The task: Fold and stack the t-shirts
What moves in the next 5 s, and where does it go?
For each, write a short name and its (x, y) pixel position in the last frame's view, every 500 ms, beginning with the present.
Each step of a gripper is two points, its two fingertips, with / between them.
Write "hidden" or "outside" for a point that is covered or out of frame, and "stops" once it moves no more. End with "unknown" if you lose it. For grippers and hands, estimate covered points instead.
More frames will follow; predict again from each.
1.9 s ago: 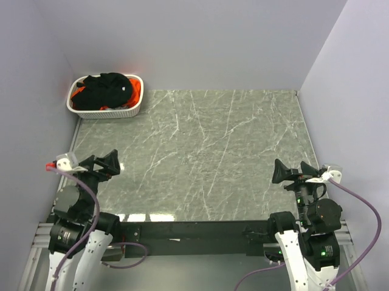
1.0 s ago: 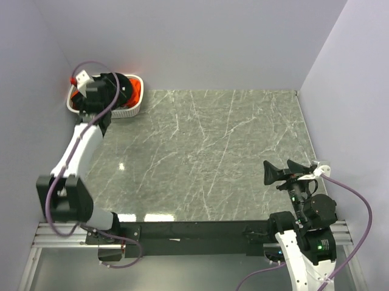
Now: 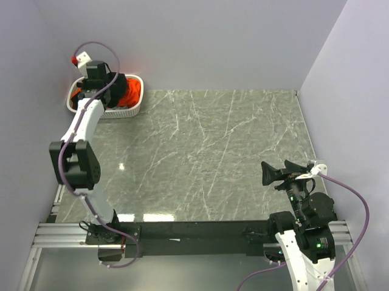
black t-shirt: (102, 90) (124, 99) (203, 161) (204, 161) (204, 161) (204, 161) (203, 161) (203, 160) (205, 142) (205, 135) (205, 135)
robot's left gripper: (105, 84)/(105, 84) (186, 79)/(186, 79) (238, 155)/(254, 161) (148, 145)/(163, 139) (119, 157)/(130, 148) (123, 150)/(130, 145) (127, 148)/(127, 148) (124, 157)/(124, 157) (124, 161)/(124, 161) (126, 161)/(126, 161) (127, 160)/(127, 160)
robot's right gripper: (263, 160)/(283, 159) (267, 161)/(287, 159) (277, 159)/(299, 160) (253, 151)/(271, 153) (244, 146)/(261, 151) (241, 143)/(258, 147) (226, 143)/(244, 140) (222, 141)/(230, 138) (263, 102)/(263, 102) (244, 126)/(257, 128) (229, 132)/(238, 132)

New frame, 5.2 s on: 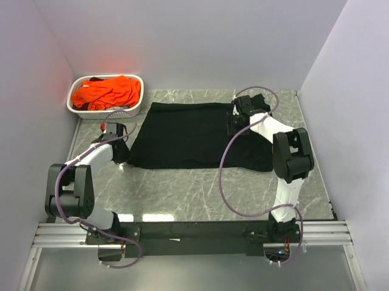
black t-shirt: (205, 135) (205, 135) (205, 135) (206, 137) (207, 144) (207, 152) (207, 154) (207, 154) (208, 154) stops
robot's left gripper: (127, 160)/(127, 160) (127, 160)/(127, 160) (127, 160)/(127, 160) (125, 162)/(125, 162) (121, 161)/(121, 161) (118, 166)/(118, 166) (108, 164)/(117, 158) (107, 159)/(120, 150) (111, 163)/(124, 155) (113, 163)/(126, 155) (120, 165)/(132, 158)
robot's right gripper: (229, 135)/(237, 134) (229, 138)/(234, 138) (232, 138)/(232, 138) (230, 165)/(230, 165) (244, 189)/(244, 189) (244, 205)/(254, 209) (247, 180)/(266, 187) (265, 171)/(271, 176) (271, 172)/(274, 175) (281, 164)/(283, 168) (267, 156)/(272, 160)

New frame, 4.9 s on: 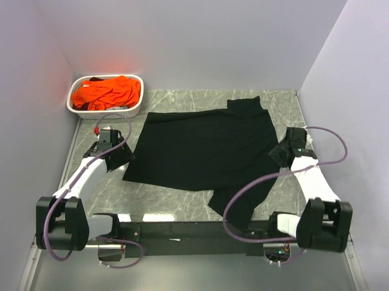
robot's left gripper: (119, 165)/(132, 158) (127, 160)/(138, 155) (114, 174)/(126, 166) (112, 175)/(124, 167) (111, 175)/(126, 164) (124, 179)/(139, 171) (125, 186)/(138, 179) (128, 184)/(137, 180) (134, 180)/(134, 180) (134, 178)/(134, 178) (135, 175)/(135, 175)
robot's right gripper: (272, 156)/(276, 160) (246, 168)/(253, 171) (259, 174)/(268, 180) (264, 167)/(270, 172) (264, 148)/(271, 153) (260, 155)/(274, 165) (258, 164)/(273, 173) (258, 167)/(273, 175) (259, 169)/(273, 177) (258, 178)/(271, 186) (258, 189)/(267, 197)

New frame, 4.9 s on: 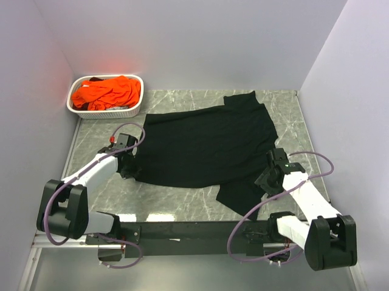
black t-shirt: (211, 151) (211, 151) (211, 151) (211, 151) (211, 151) (211, 151) (212, 148) (215, 129) (221, 129) (214, 150) (204, 165)
robot's left gripper: (135, 175)/(135, 175) (136, 174)/(136, 174) (136, 174)/(136, 174) (136, 173)/(136, 173) (136, 173)/(136, 173) (136, 173)/(136, 173) (135, 173)/(135, 173) (133, 115)/(133, 115) (98, 76)/(98, 76) (87, 82)/(87, 82) (132, 114)/(132, 114)
robot's right gripper: (258, 189)/(267, 196) (256, 191)/(265, 199) (252, 193)/(261, 201) (251, 195)/(260, 203) (250, 201)/(258, 208) (252, 201)/(256, 205) (255, 201)/(255, 201) (278, 125)/(278, 125) (333, 95)/(333, 95) (360, 107)/(360, 107) (274, 109)/(274, 109)

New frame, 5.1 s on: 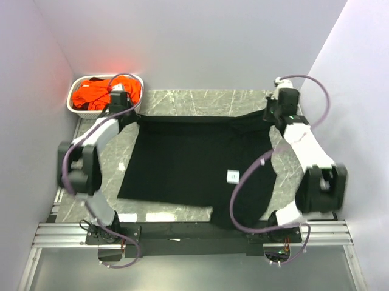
black t-shirt: (204, 164) (204, 155) (204, 156) (204, 157) (204, 160) (204, 161) (204, 161) (203, 161) (202, 162) (201, 168) (201, 169)
robot's left gripper: (135, 116)/(135, 116) (144, 110)/(144, 110) (141, 110)/(141, 110) (136, 110)/(136, 110) (137, 120)/(137, 120) (133, 126)/(140, 122) (124, 139)/(137, 130) (141, 167)/(149, 164) (140, 173)/(148, 169) (136, 185)/(146, 178) (120, 151)/(132, 141)
robot's right gripper: (267, 112)/(267, 112) (258, 105)/(258, 105) (260, 110)/(260, 110) (261, 113)/(261, 113) (260, 134)/(260, 134) (257, 138)/(261, 140) (261, 134)/(268, 137) (218, 166)/(226, 167) (217, 180)/(224, 180) (224, 187)/(232, 187) (249, 136)/(256, 138)

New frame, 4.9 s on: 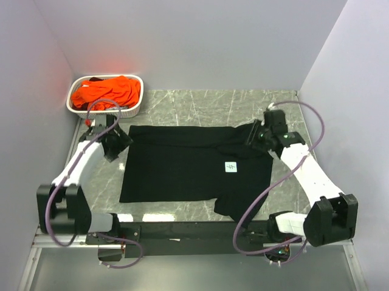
black t-shirt: (201, 169) (201, 169) (201, 169) (201, 169) (201, 169) (205, 165) (208, 162) stops
robot's left gripper: (119, 156)/(131, 145) (122, 145)/(135, 137) (124, 142)/(136, 136) (128, 145)/(138, 140) (129, 145)/(139, 140) (129, 144)/(139, 140) (129, 145)/(139, 140) (129, 145)/(139, 140) (130, 145)/(139, 140) (131, 144)/(139, 140) (135, 138)/(141, 134)
robot's right gripper: (246, 142)/(253, 145) (249, 130)/(255, 132) (258, 127)/(263, 130) (256, 125)/(260, 128) (254, 126)/(254, 126) (262, 113)/(262, 113) (260, 119)/(264, 123) (257, 131)/(261, 135) (260, 133)/(260, 133) (264, 132)/(268, 135) (244, 128)/(248, 130)

